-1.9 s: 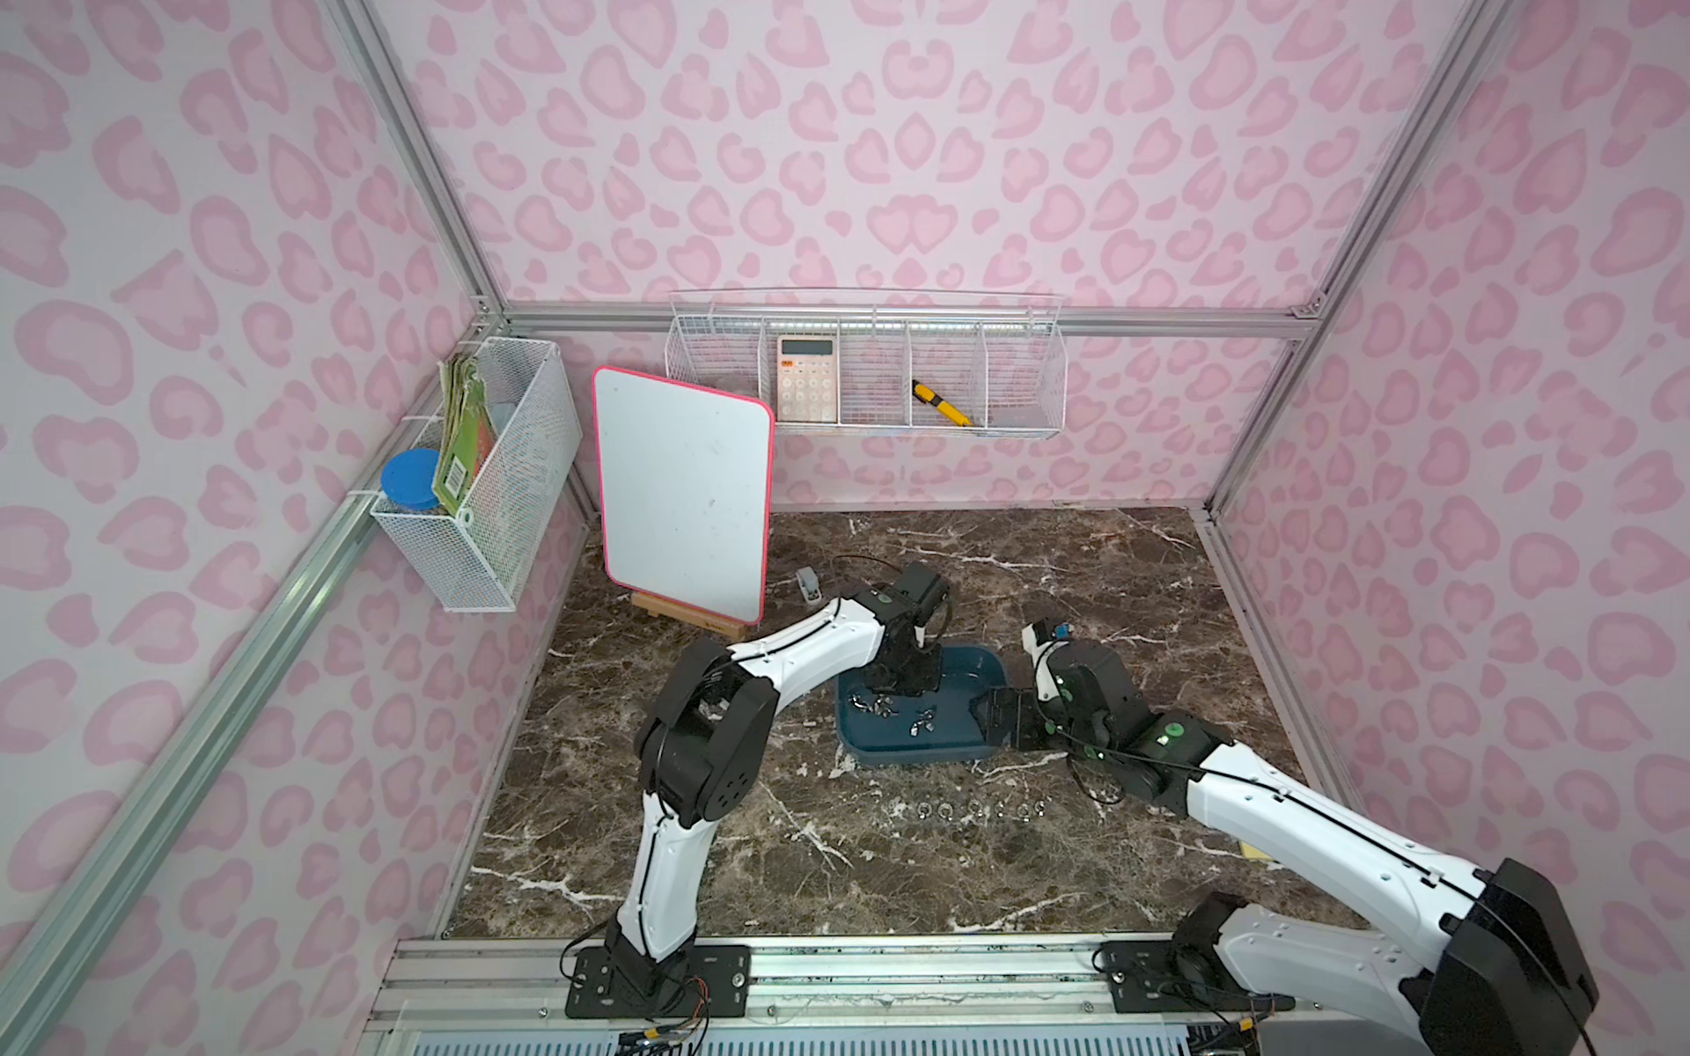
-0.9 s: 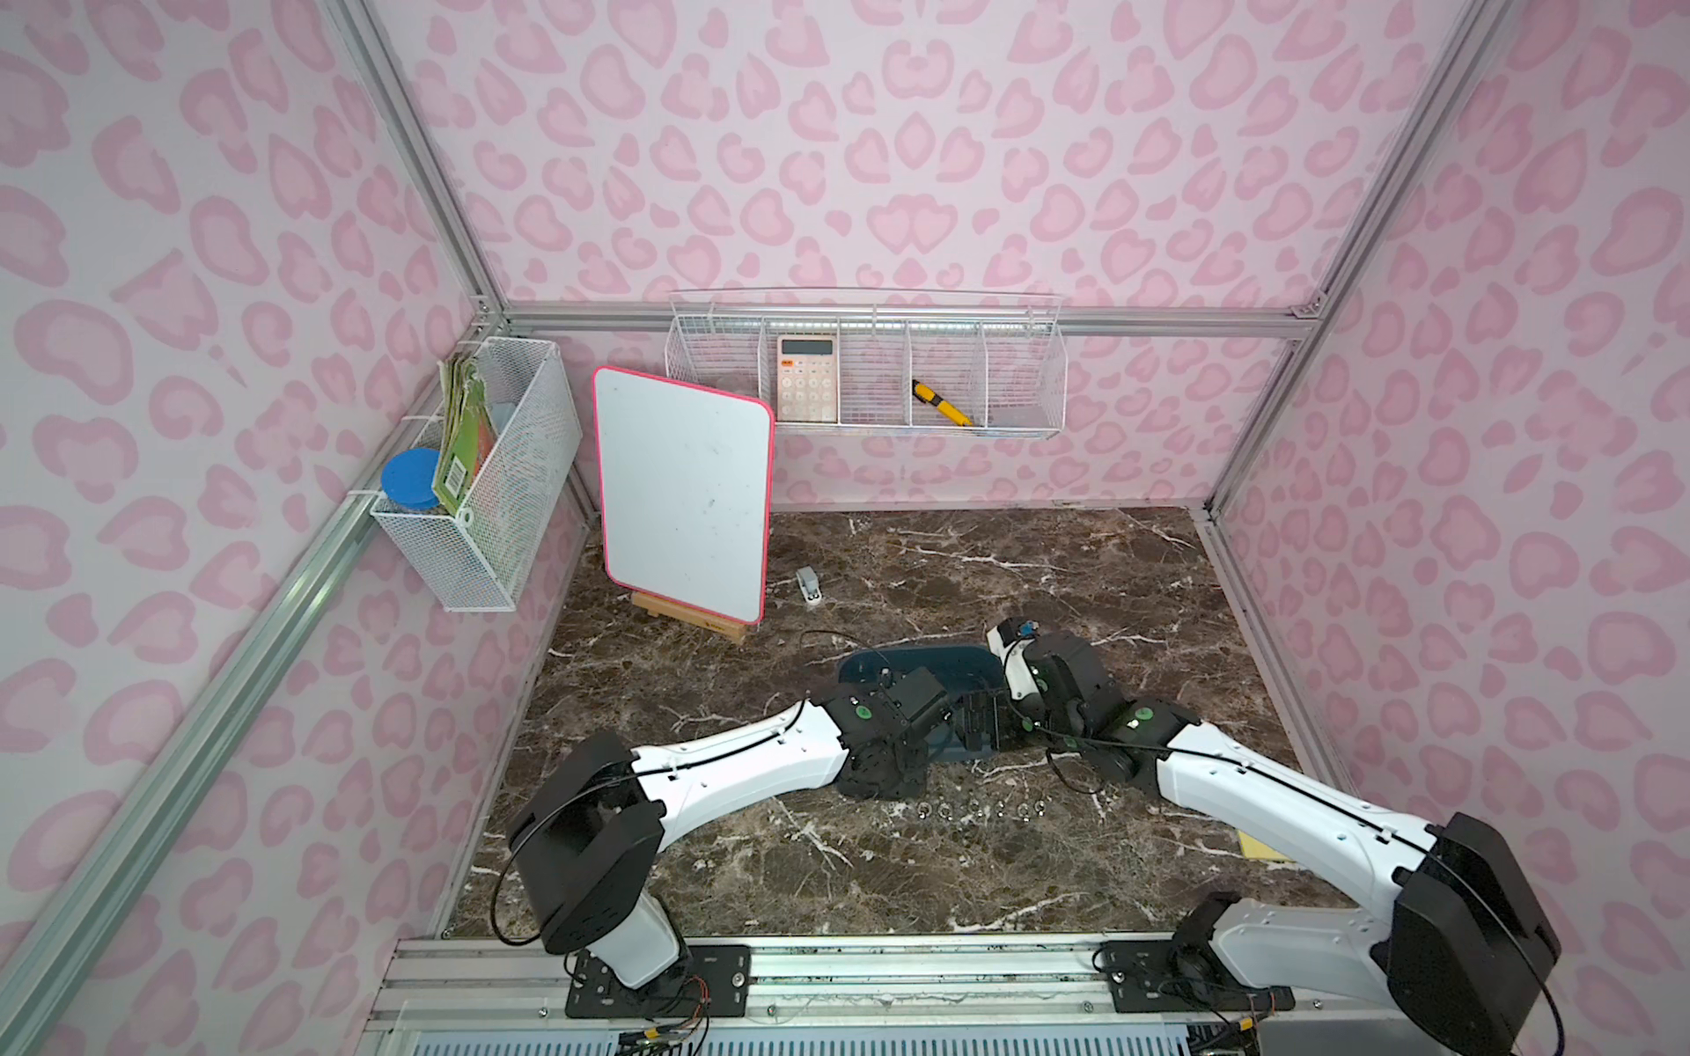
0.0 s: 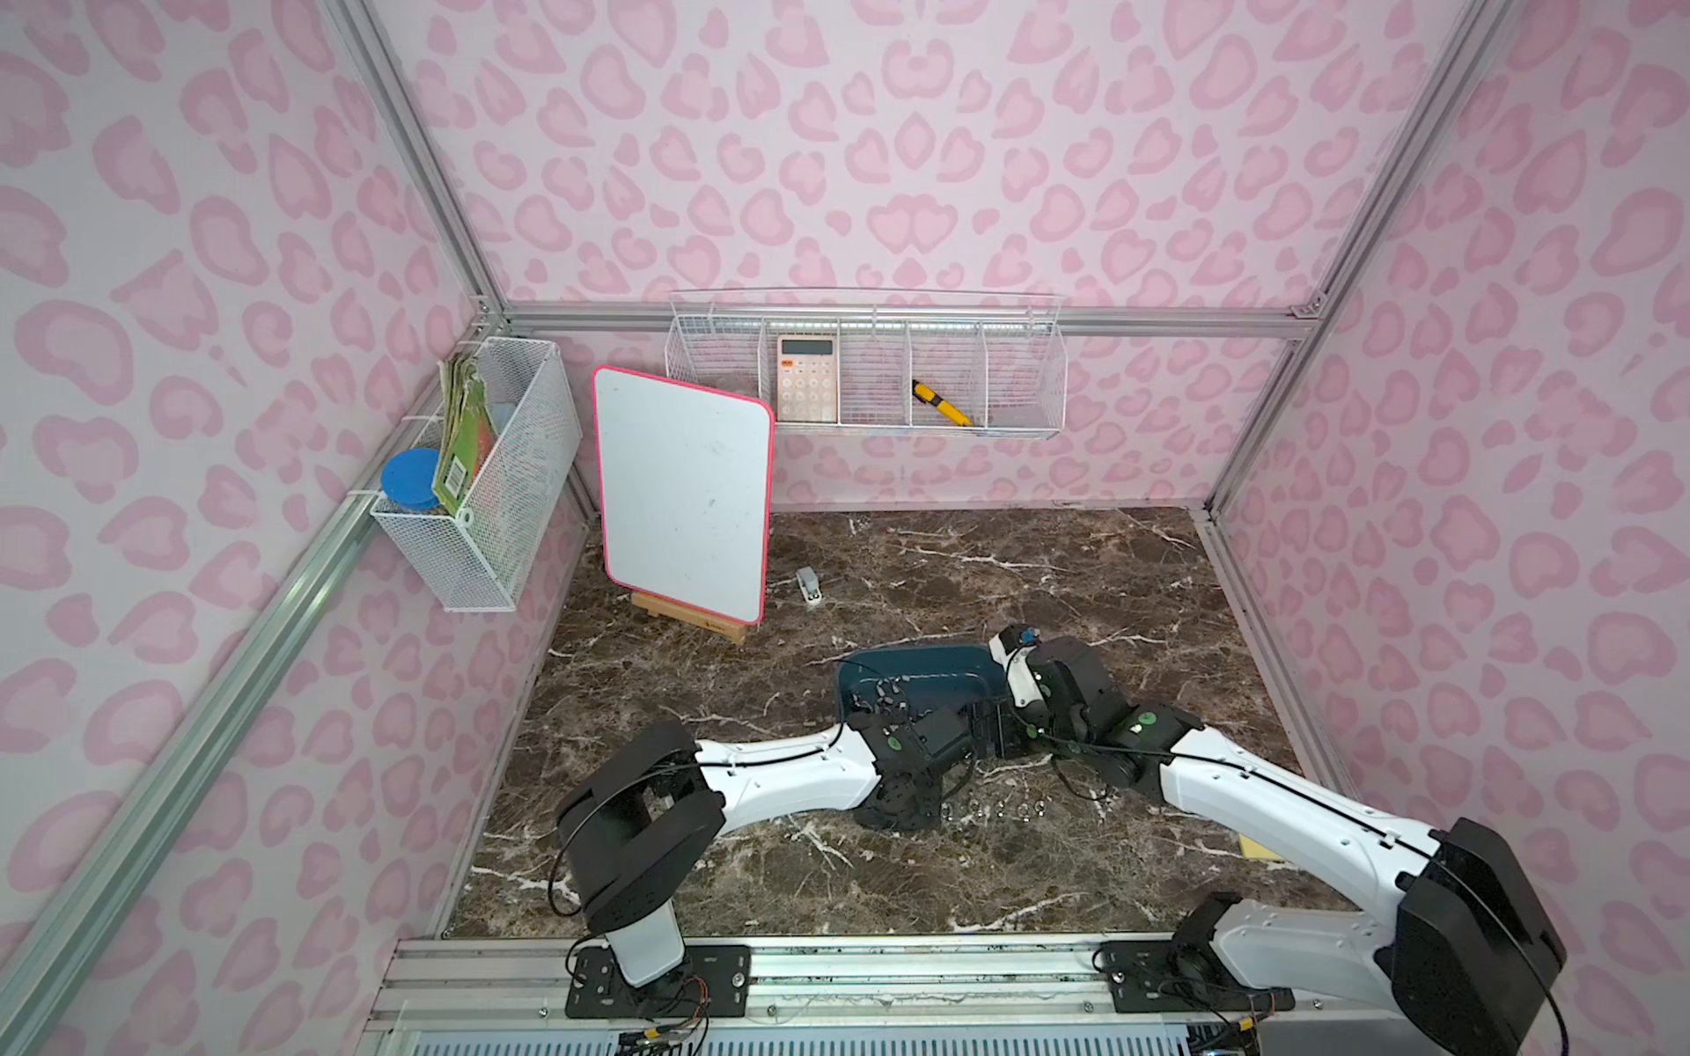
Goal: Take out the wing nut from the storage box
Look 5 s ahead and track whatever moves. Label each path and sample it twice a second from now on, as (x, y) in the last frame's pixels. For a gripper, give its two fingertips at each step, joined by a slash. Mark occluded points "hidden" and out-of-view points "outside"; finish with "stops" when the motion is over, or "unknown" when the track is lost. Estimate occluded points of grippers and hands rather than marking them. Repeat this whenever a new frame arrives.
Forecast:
robot's left gripper: (906, 817)/(911, 817) (899, 791)/(921, 793) (851, 717)/(902, 715) (849, 696)/(897, 690) (860, 702)/(883, 697) (860, 707)/(877, 702) (866, 708)/(871, 707) (865, 696)/(868, 695) (861, 717)/(864, 716) (868, 790)/(872, 790) (891, 818)/(894, 818)
robot's right gripper: (949, 724)/(1005, 714) (948, 717)/(1004, 708) (947, 698)/(1004, 691) (947, 686)/(1004, 680) (960, 676)/(1017, 672) (965, 675)/(1021, 672) (965, 675)/(1021, 672) (966, 676)/(1022, 674) (954, 694)/(1009, 689) (938, 716)/(994, 707) (952, 729)/(1009, 722)

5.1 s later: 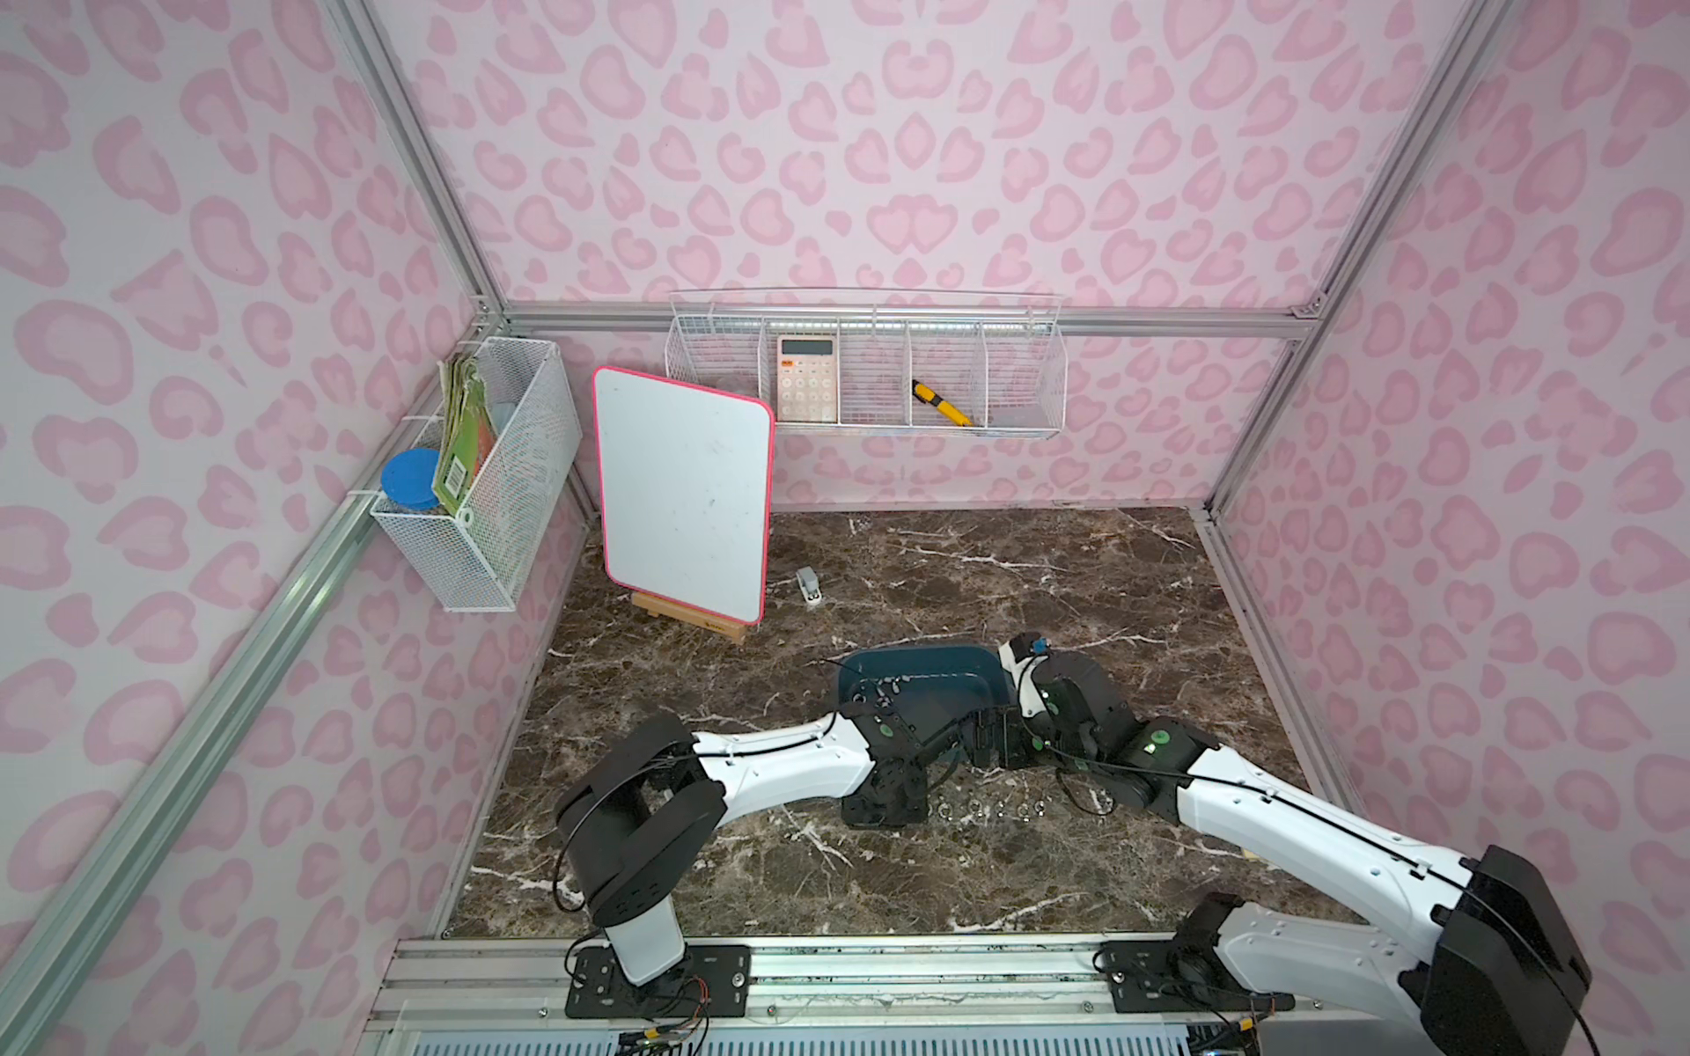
robot's left gripper: (891, 821)/(895, 820) (885, 815)/(907, 815) (869, 749)/(895, 748) (848, 700)/(890, 696) (859, 687)/(879, 686) (861, 685)/(878, 685) (863, 689)/(873, 689) (864, 692)/(869, 692) (865, 683)/(870, 683) (860, 752)/(865, 752) (874, 802)/(879, 801)
robot's right gripper: (954, 729)/(1011, 722) (954, 732)/(1012, 725) (950, 723)/(1007, 715) (950, 710)/(1008, 704) (958, 699)/(1016, 695) (959, 695)/(1017, 692) (959, 694)/(1017, 692) (961, 695)/(1018, 692) (954, 701)/(1009, 696) (934, 718)/(989, 708) (934, 726)/(990, 716)

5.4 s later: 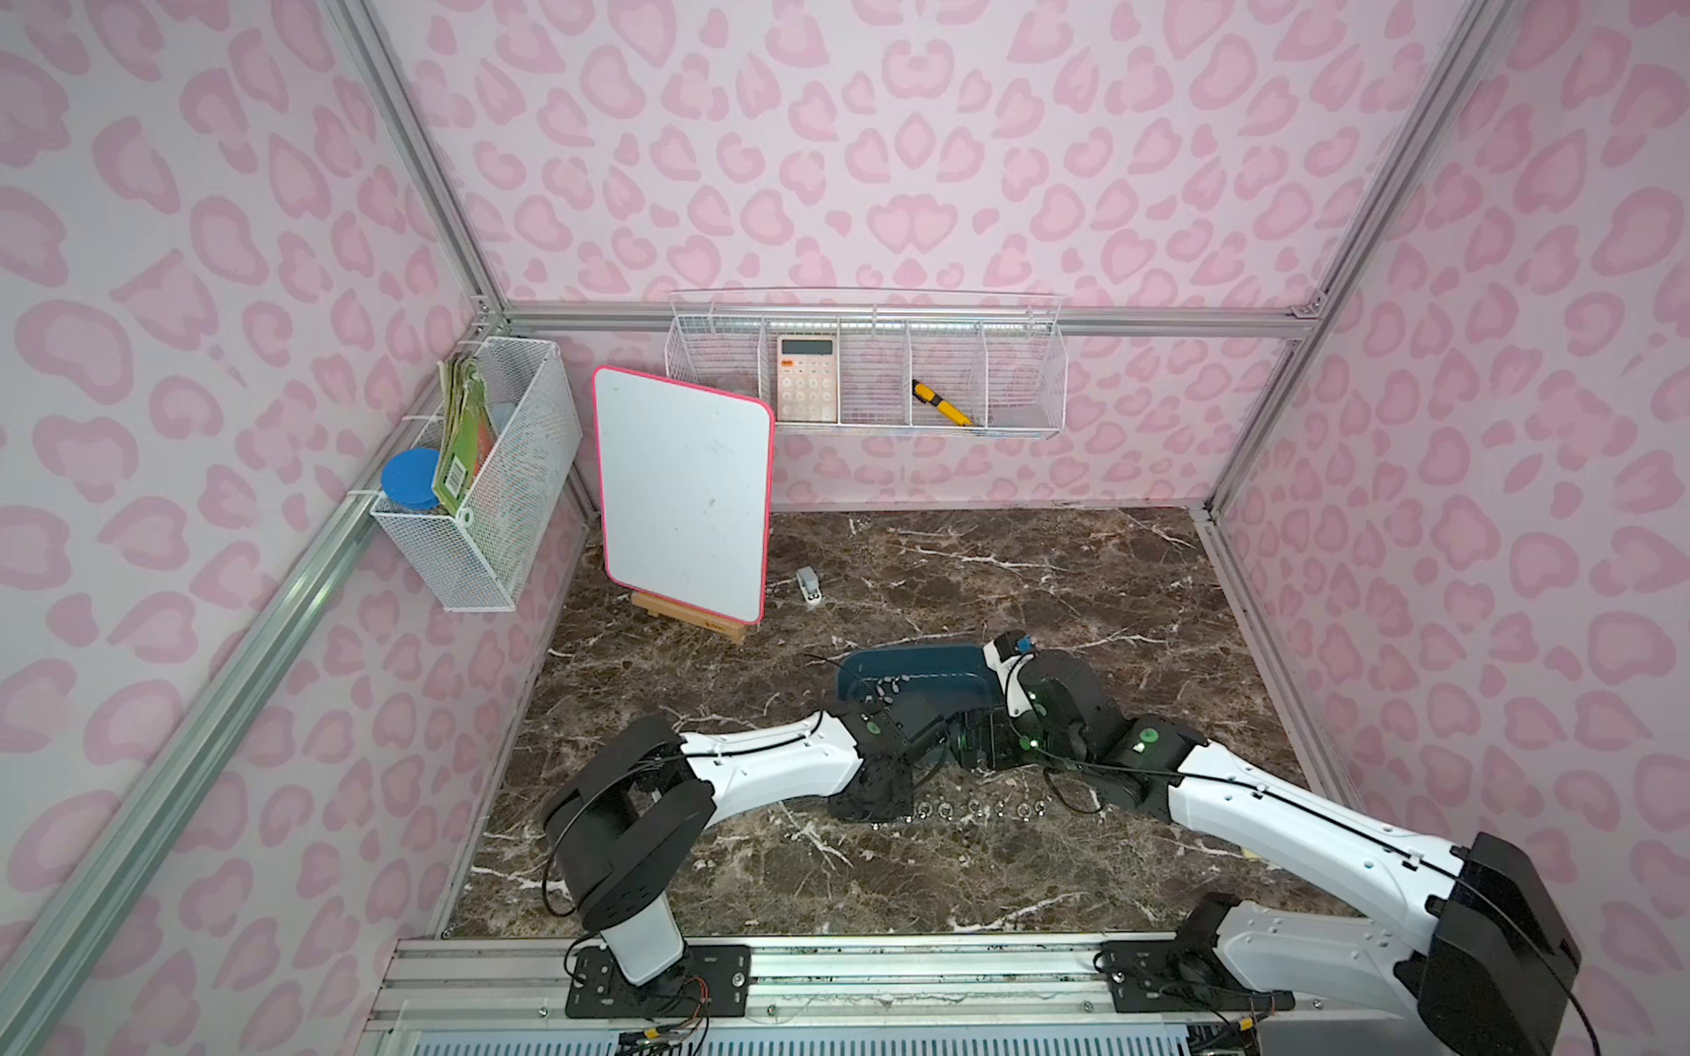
robot's left gripper: (871, 810)/(882, 810) (855, 777)/(903, 774) (820, 720)/(888, 710) (827, 692)/(892, 683) (816, 685)/(879, 674) (811, 690)/(874, 678) (806, 689)/(868, 676) (804, 689)/(867, 675) (799, 692)/(863, 677) (797, 692)/(860, 677) (816, 685)/(867, 668)
robot's right gripper: (939, 730)/(996, 720) (936, 722)/(994, 712) (937, 695)/(995, 689) (929, 683)/(988, 677) (916, 697)/(963, 687) (922, 718)/(944, 713) (926, 711)/(937, 708) (927, 685)/(944, 682) stops

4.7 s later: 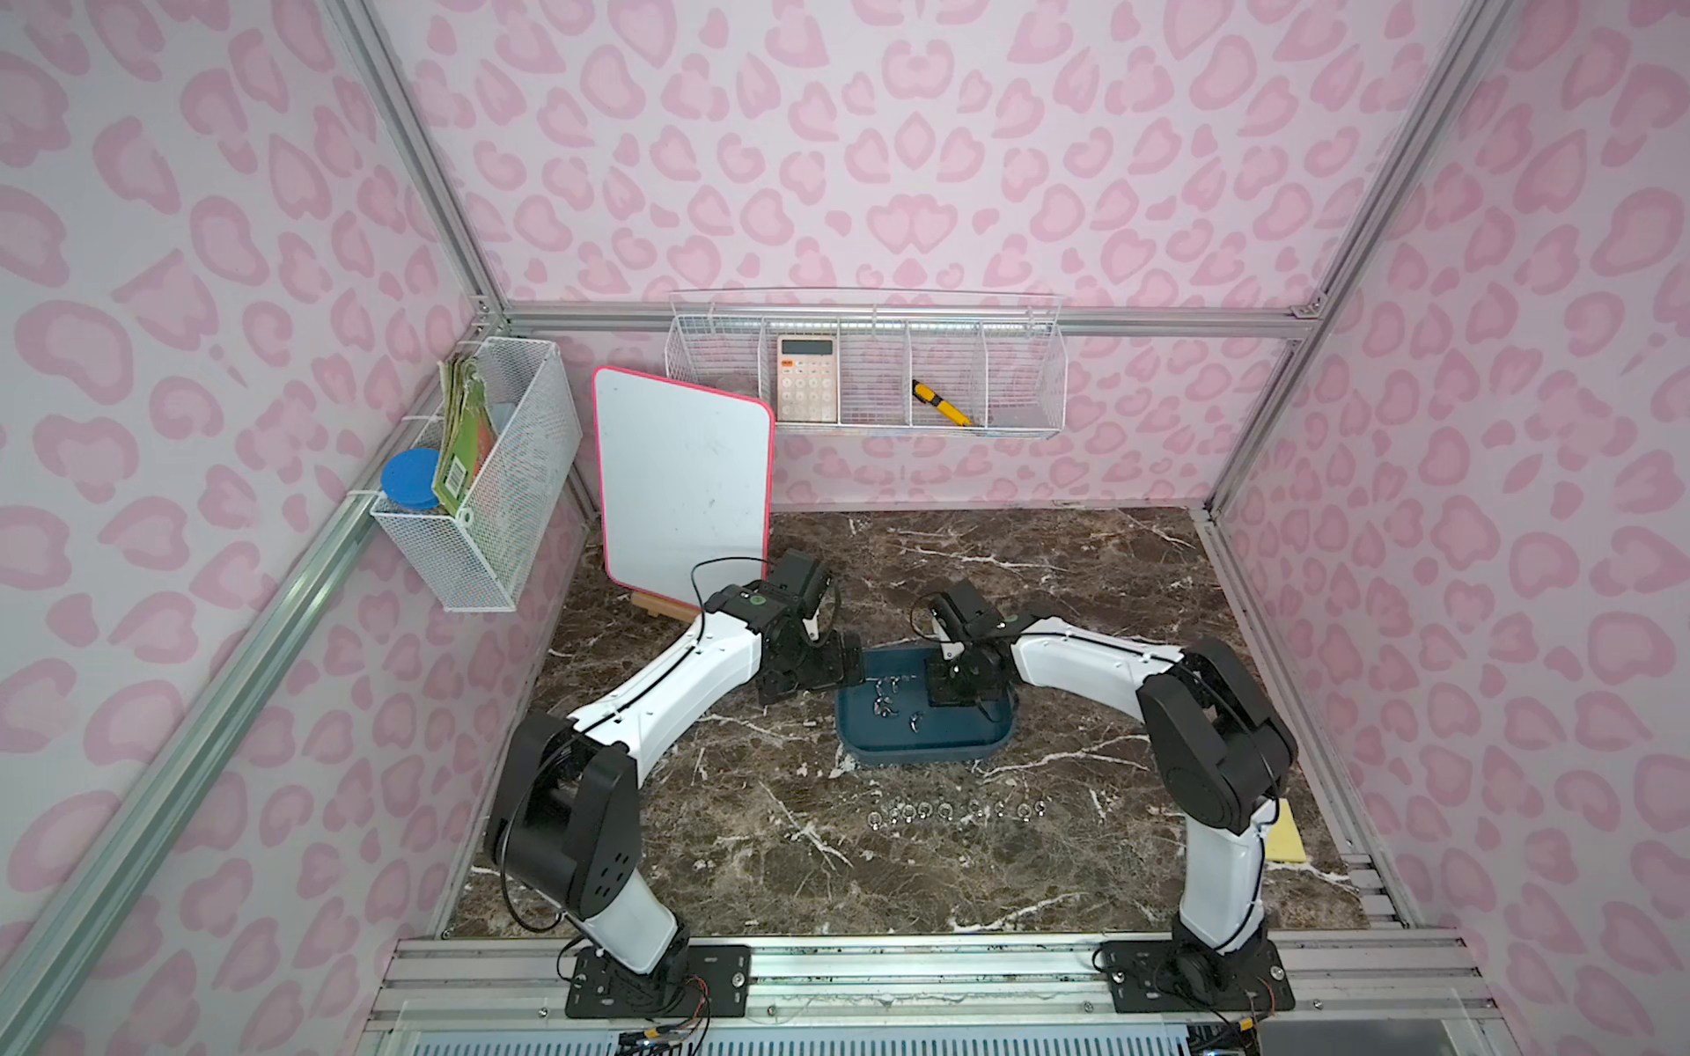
robot's left gripper: (798, 692)/(861, 677) (836, 673)/(875, 655) (879, 672)/(897, 657) (901, 677)/(914, 666) (906, 680)/(914, 672) (913, 680)/(915, 678) (901, 686)/(903, 684) (849, 746)/(852, 744) (850, 797)/(853, 797) (853, 812)/(856, 812) (846, 794)/(876, 790)
robot's right gripper: (935, 694)/(938, 694) (929, 685)/(931, 685) (922, 683)/(924, 683) (912, 683)/(914, 683) (914, 686)/(916, 685) (917, 686)/(919, 685) (920, 689)/(954, 685) (932, 694)/(987, 691) stops

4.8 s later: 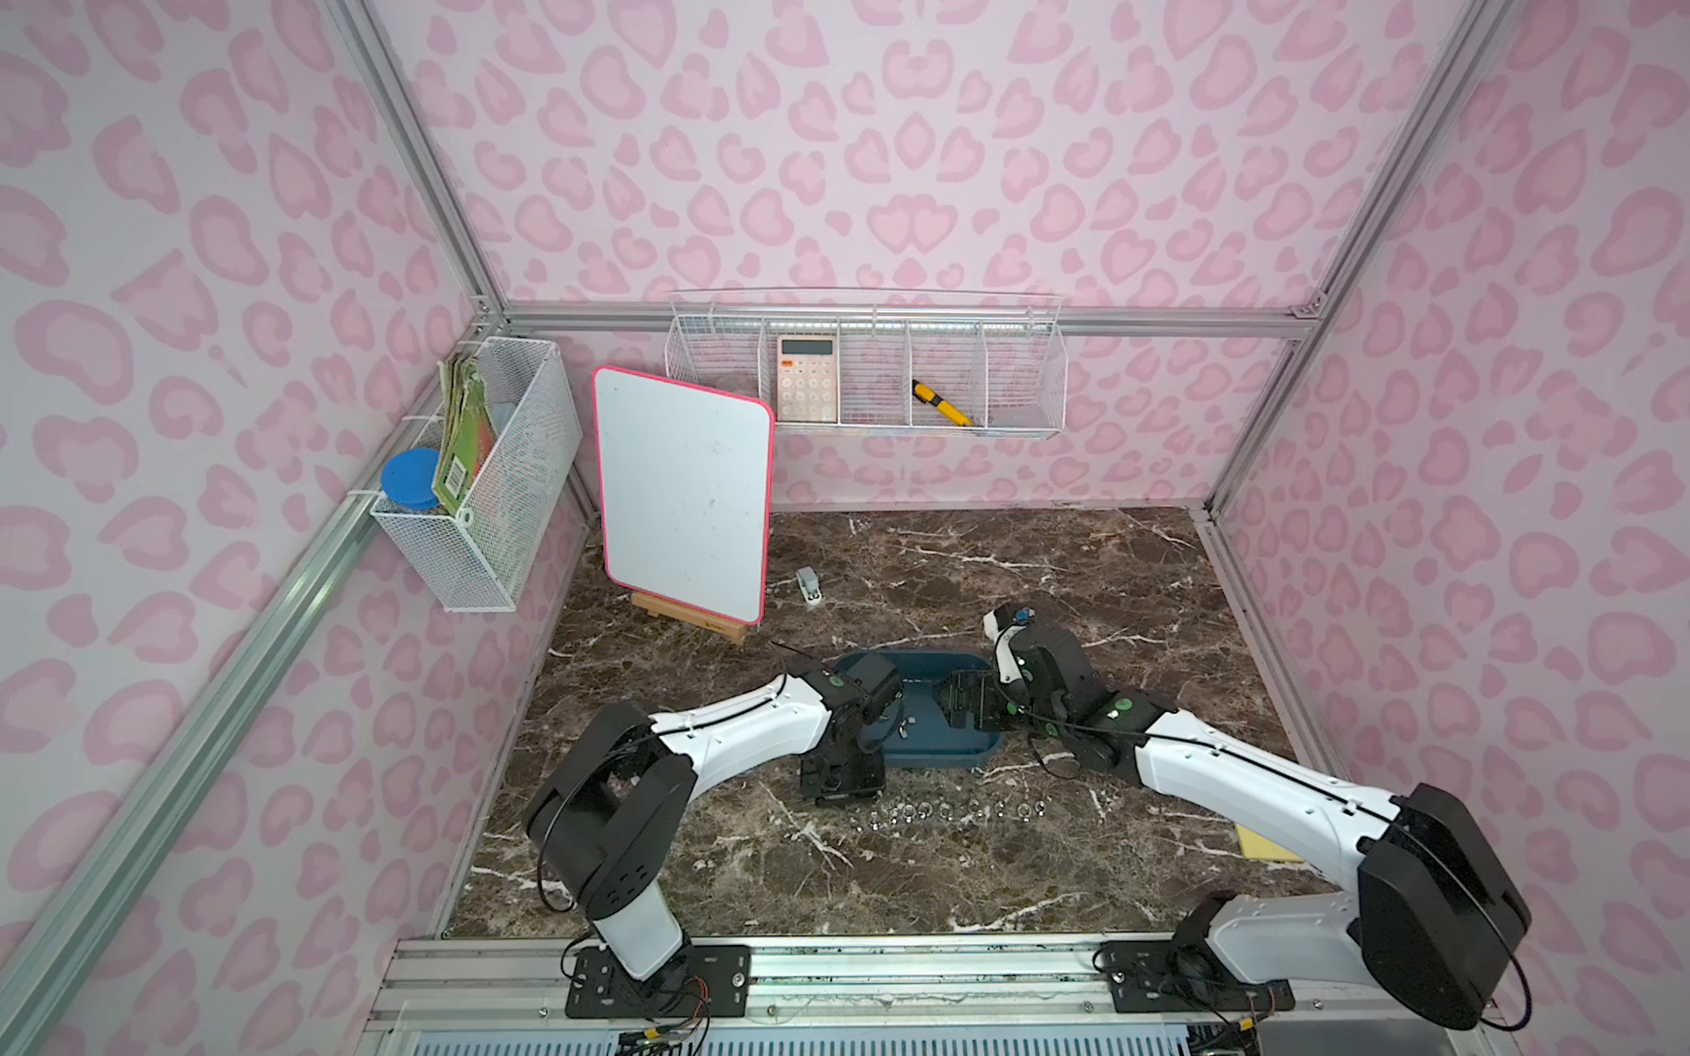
robot's left gripper: (846, 808)/(868, 805) (825, 765)/(884, 755) (803, 727)/(869, 701) (790, 732)/(855, 702) (790, 733)/(851, 701) (790, 734)/(850, 701) (791, 730)/(851, 694) (793, 730)/(854, 695) (803, 712)/(858, 685) (849, 685)/(881, 679) (868, 671)/(894, 669)
robot's right gripper: (935, 691)/(990, 690) (960, 690)/(1013, 691) (982, 701)/(1006, 702) (999, 695)/(1003, 696) (1024, 694)/(1027, 695) (1009, 698)/(1012, 699) (996, 690)/(999, 690) (987, 679)/(1003, 679) (979, 654)/(1023, 656) (991, 658)/(1048, 663) (1002, 664)/(1059, 671)

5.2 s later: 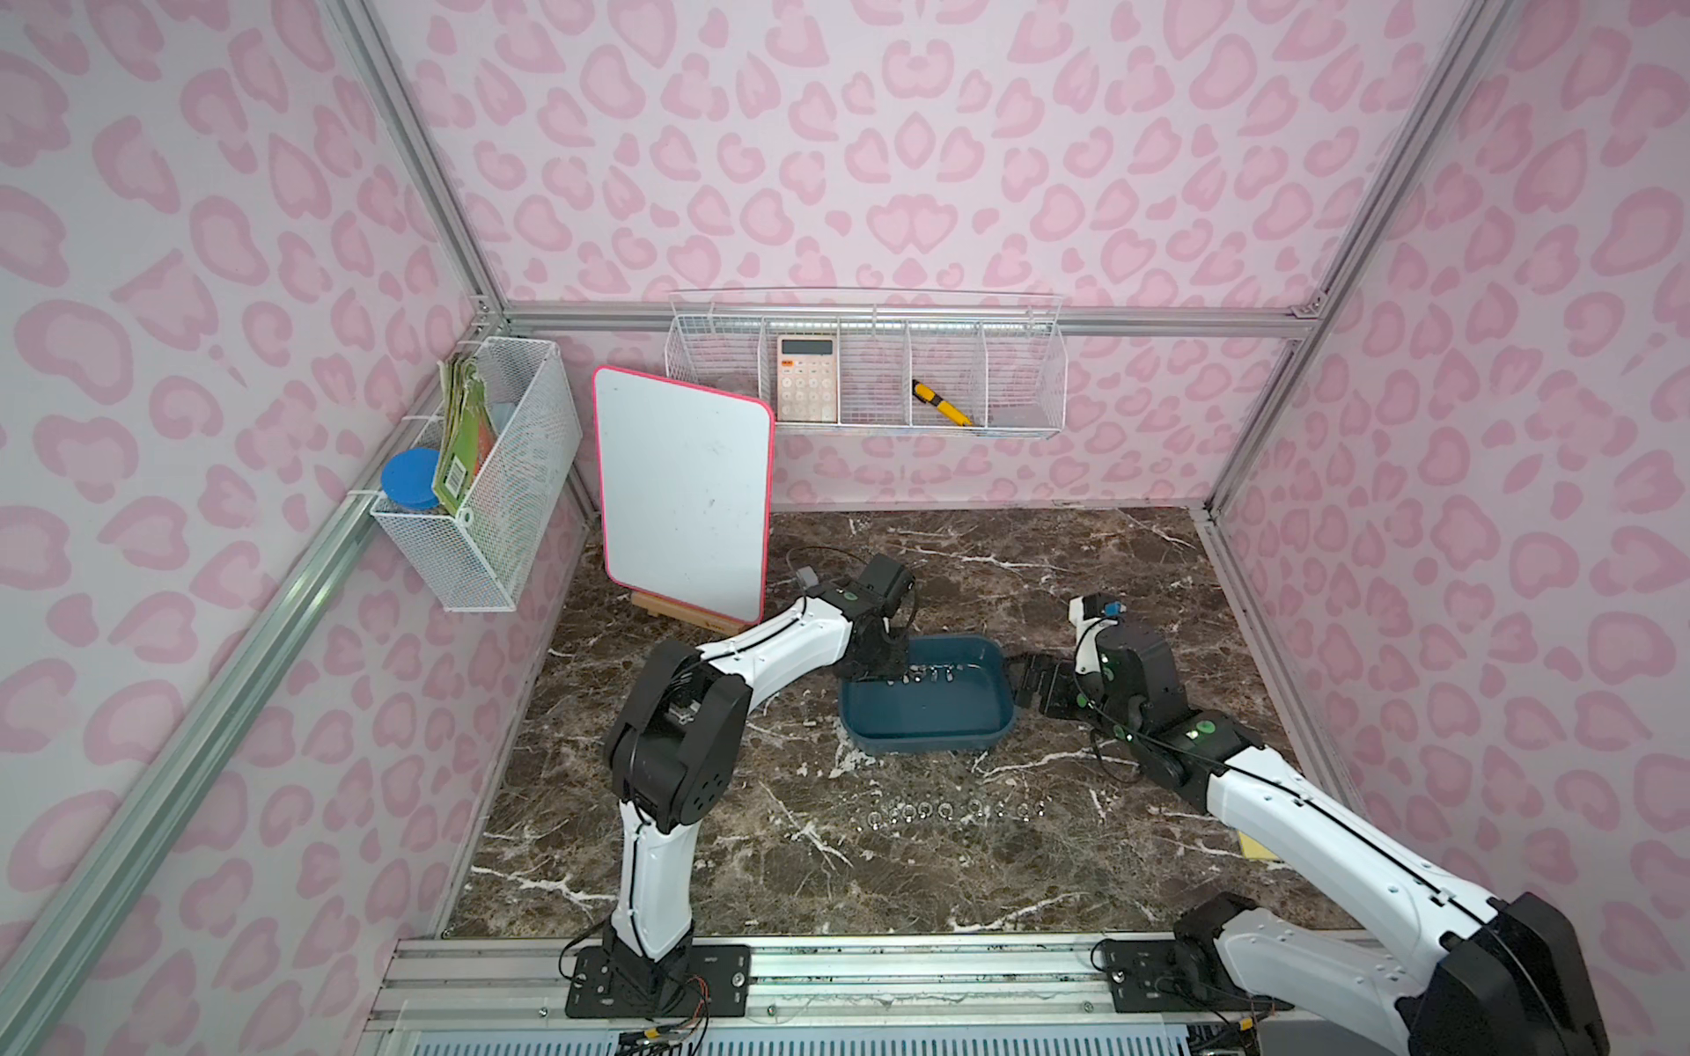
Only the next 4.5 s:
robot's left gripper: (873, 671)/(897, 669) (877, 675)/(898, 674) (878, 675)/(896, 675) (887, 677)/(894, 677) (891, 674)/(898, 673) (899, 678)/(906, 677) (903, 680)/(910, 679) (905, 681)/(912, 680) (902, 683)/(916, 680) (872, 671)/(925, 658)
robot's right gripper: (1004, 664)/(1060, 672) (1004, 663)/(1060, 672) (1004, 662)/(1060, 672) (1000, 665)/(1056, 675) (947, 657)/(998, 660) (921, 657)/(934, 658) (912, 663)/(918, 664) (907, 663)/(911, 664) (907, 663)/(908, 663) (960, 663)/(961, 663)

